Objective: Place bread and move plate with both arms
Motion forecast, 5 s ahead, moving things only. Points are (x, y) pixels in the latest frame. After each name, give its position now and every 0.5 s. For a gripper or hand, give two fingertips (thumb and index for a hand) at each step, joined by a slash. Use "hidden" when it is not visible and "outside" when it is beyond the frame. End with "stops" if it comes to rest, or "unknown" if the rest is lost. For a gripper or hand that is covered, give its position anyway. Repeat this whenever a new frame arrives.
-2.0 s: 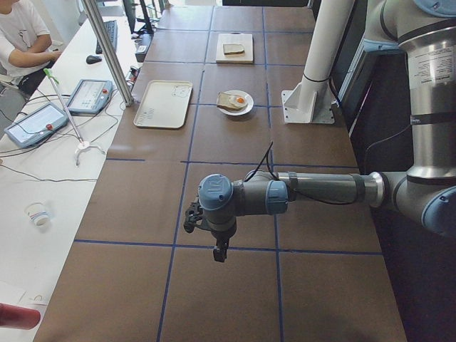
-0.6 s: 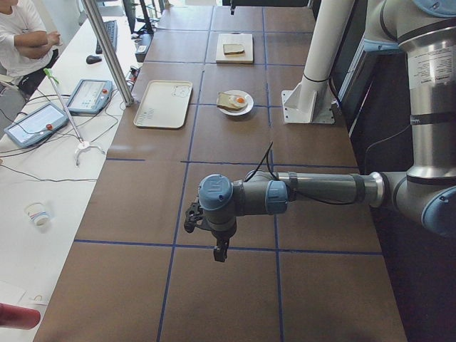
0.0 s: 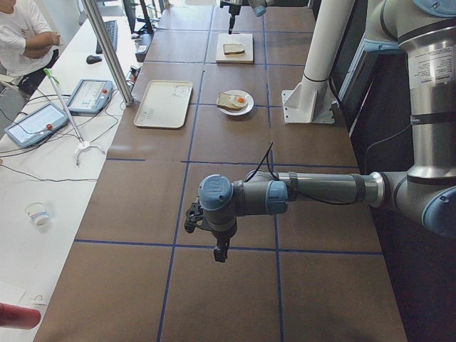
plain bread slice: (234, 48) (234, 48) (234, 48) (234, 48) (234, 48) (234, 48) (234, 48) (233, 48) (233, 48) (231, 56) (228, 68)
robot's right gripper: (229, 35)/(229, 32) (228, 43)/(228, 40) (229, 45)/(228, 42) (229, 46)/(228, 44) (229, 46)/(228, 44) (229, 46)/(229, 45) (229, 46)/(229, 45) (229, 46)/(229, 46) (229, 43)/(229, 43) (222, 38)/(222, 38) (217, 50)/(217, 50)

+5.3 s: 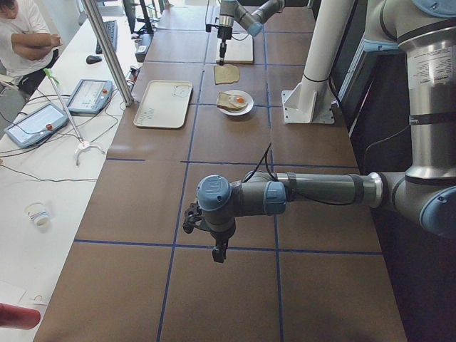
plain bread slice: (227, 74) (229, 84) (232, 95) (232, 99) stops
hand in image (person's right) on the left: (58, 35)/(61, 38) (54, 45)/(58, 48) (51, 54)/(56, 57) (50, 55)/(55, 58) (43, 43)/(48, 43) (31, 22)/(36, 18) (31, 26)/(36, 24) (39, 46)/(44, 50) (40, 45)/(44, 49) (40, 45)/(45, 49) (37, 40)/(41, 42)
hand in image (person's left) on the right: outside outside (56, 51)/(57, 58) (54, 51)/(56, 57) (53, 50)/(55, 56) (54, 49)/(57, 55) (46, 34)/(47, 34) (34, 13)/(33, 5) (35, 17)/(35, 10) (37, 21)/(36, 15) (39, 27)/(39, 24)
robot's left gripper: (223, 257)/(230, 231) (223, 257)/(230, 232) (223, 257)/(230, 231) (223, 257)/(230, 232) (223, 257)/(230, 231) (212, 251)/(221, 226) (192, 236)/(205, 214) (189, 212)/(198, 191) (208, 172)/(216, 153) (221, 141)/(224, 123) (232, 124)/(231, 107)
robot's right gripper: (220, 66)/(220, 66) (224, 82)/(224, 82) (227, 87)/(227, 87) (229, 89)/(229, 89) (223, 85)/(225, 83) (211, 63)/(213, 56) (217, 28)/(215, 21) (236, 5)/outside (243, 2)/outside stops

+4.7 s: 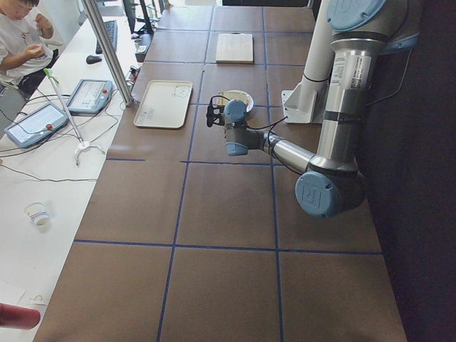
plain bread slice: (232, 99) (232, 99) (232, 99) (232, 99) (233, 98) (232, 96) (230, 93) (228, 90) (209, 89) (178, 89) (166, 95)
round white plate: (235, 103) (235, 103) (235, 103) (235, 103) (235, 102) (234, 100) (232, 97) (230, 94) (211, 93) (180, 93) (168, 99)
bread slice with fried egg: (232, 101) (232, 101) (232, 101) (231, 101) (231, 101) (230, 99) (227, 96) (225, 93) (206, 92) (175, 93) (163, 99)
hand in image (person's right) on the left: (41, 45)/(45, 48) (34, 37)/(37, 38) (32, 33)/(35, 33) (42, 40)/(45, 42) (45, 42)/(49, 44) (47, 42)/(52, 44) (50, 40)/(54, 42) (52, 37)/(57, 39) (53, 39)/(57, 41) (51, 44)/(56, 46) (51, 45)/(56, 48)
hand in image (person's left) on the right: (38, 23)/(37, 17) (40, 30)/(41, 30) (43, 37)/(44, 40) (45, 39)/(47, 44) (47, 40)/(49, 44) (49, 39)/(51, 43) (51, 37)/(54, 39) (53, 34)/(57, 36) (64, 28)/(69, 28) (82, 20)/(88, 19) (84, 19)/(90, 18)
robot's left gripper: (226, 133)/(227, 115) (237, 120)/(235, 103) (241, 119)/(239, 104) (241, 116)/(239, 106) (240, 115)/(239, 110) (240, 114)/(239, 110) (240, 111)/(240, 110) (239, 105)/(239, 104) (223, 98)/(223, 97) (190, 100)/(190, 99) (173, 106)/(172, 105)

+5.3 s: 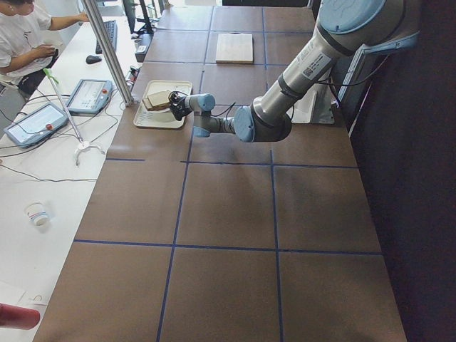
hand in image (person's right) on the left: (51, 46)/(56, 49) (51, 55)/(55, 58) (50, 64)/(54, 67) (49, 71)/(53, 75) stops
hand in image (person's left) on the right: (84, 19)/(90, 18) (63, 16)/(66, 13) (43, 13)/(41, 7) (25, 11)/(20, 3) (25, 12)/(21, 3) (24, 13)/(23, 4) (24, 14)/(23, 5) (24, 15)/(23, 6) (31, 20)/(32, 12) (39, 25)/(41, 18) (38, 24)/(41, 17)
robot's left gripper: (173, 107)/(172, 105) (179, 113)/(172, 99) (181, 121)/(176, 104) (179, 150)/(181, 132) (175, 198)/(186, 181) (191, 240)/(201, 217) (217, 267)/(224, 241) (220, 252)/(225, 226) (219, 250)/(225, 224) stops

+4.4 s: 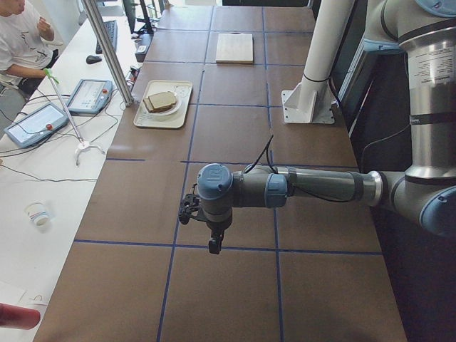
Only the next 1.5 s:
hand in image (person's left) on the right: (39, 25)/(41, 18) (39, 24)/(41, 17) (38, 38)/(37, 36) (38, 47)/(35, 49)

